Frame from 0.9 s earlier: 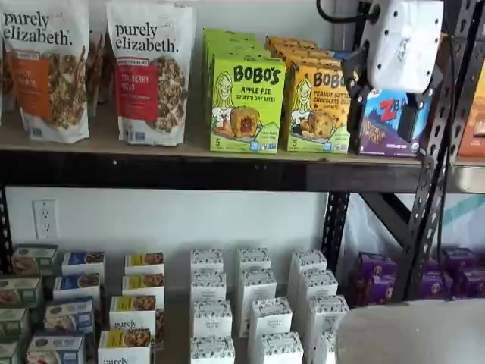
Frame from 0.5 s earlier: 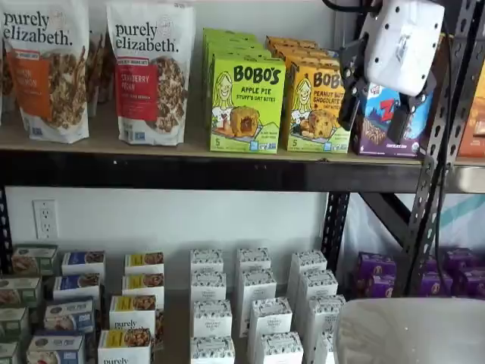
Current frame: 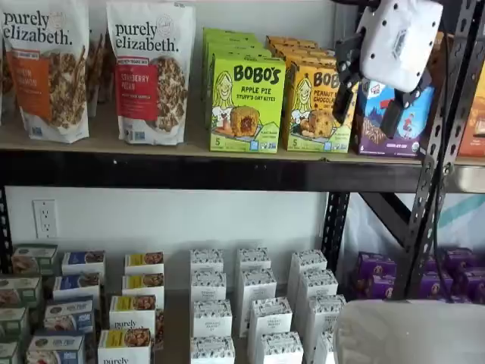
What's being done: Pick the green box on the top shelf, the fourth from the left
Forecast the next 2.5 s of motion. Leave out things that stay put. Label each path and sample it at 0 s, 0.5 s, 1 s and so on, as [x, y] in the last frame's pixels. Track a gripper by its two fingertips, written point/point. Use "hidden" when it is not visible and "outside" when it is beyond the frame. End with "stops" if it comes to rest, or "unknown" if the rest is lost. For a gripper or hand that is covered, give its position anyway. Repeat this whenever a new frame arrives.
white gripper with black fingers: [339, 121]/[386, 136] [326, 111]/[374, 124] [308, 100]/[356, 111] [291, 89]/[339, 99] [274, 77]/[323, 86] [263, 63]/[310, 74]

